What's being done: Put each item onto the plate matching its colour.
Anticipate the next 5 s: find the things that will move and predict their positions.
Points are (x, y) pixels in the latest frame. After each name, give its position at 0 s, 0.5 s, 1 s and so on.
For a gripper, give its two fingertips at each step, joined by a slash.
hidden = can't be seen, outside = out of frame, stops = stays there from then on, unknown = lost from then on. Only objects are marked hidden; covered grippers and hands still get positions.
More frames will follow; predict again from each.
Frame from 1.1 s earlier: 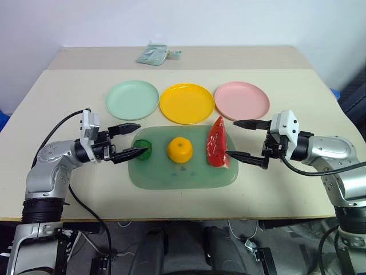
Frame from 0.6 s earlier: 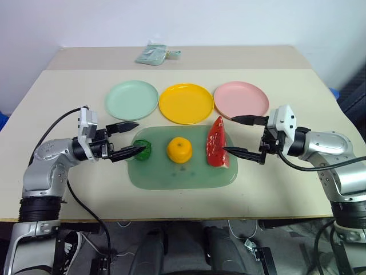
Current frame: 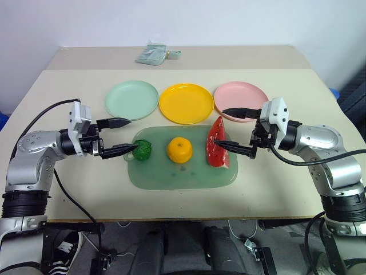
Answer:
bumpy green fruit: (142, 150) (142, 146) (140, 135) (126, 97) (122, 105) (119, 107) stops
yellow-orange citrus fruit: (180, 150) (180, 150) (180, 150) (180, 150) (180, 150) (180, 150) (181, 120) (182, 83) (181, 93) (180, 102) (180, 104)
left gripper: (132, 121)/(138, 146) (142, 130)/(150, 150) (143, 126)/(155, 140) (122, 90)/(141, 91) (147, 107)/(161, 118) (182, 129)/(184, 152) (184, 107)/(192, 127) (175, 74)/(193, 87) (168, 91)/(179, 109) (162, 108)/(165, 130) (156, 118)/(156, 142)
right gripper: (222, 111)/(213, 141) (218, 119)/(211, 150) (216, 121)/(211, 151) (217, 93)/(202, 118) (218, 98)/(205, 125) (217, 106)/(207, 133) (223, 100)/(210, 125) (231, 91)/(213, 112) (231, 96)/(211, 117) (232, 102)/(209, 122) (230, 119)/(208, 135)

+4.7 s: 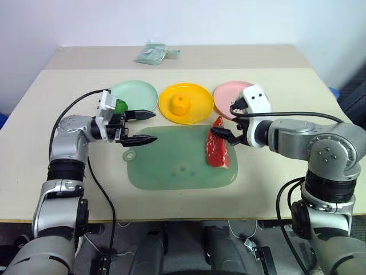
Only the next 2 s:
red watermelon slice: (217, 144) (217, 144) (216, 145) (221, 131) (246, 87)
left gripper: (156, 115)/(158, 138) (155, 121)/(155, 145) (155, 125)/(153, 151) (157, 121)/(157, 147) (158, 112)/(164, 135)
right gripper: (233, 112)/(210, 129) (227, 124)/(207, 139) (219, 137)/(209, 144) (227, 122)/(218, 128) (245, 82)/(242, 93)

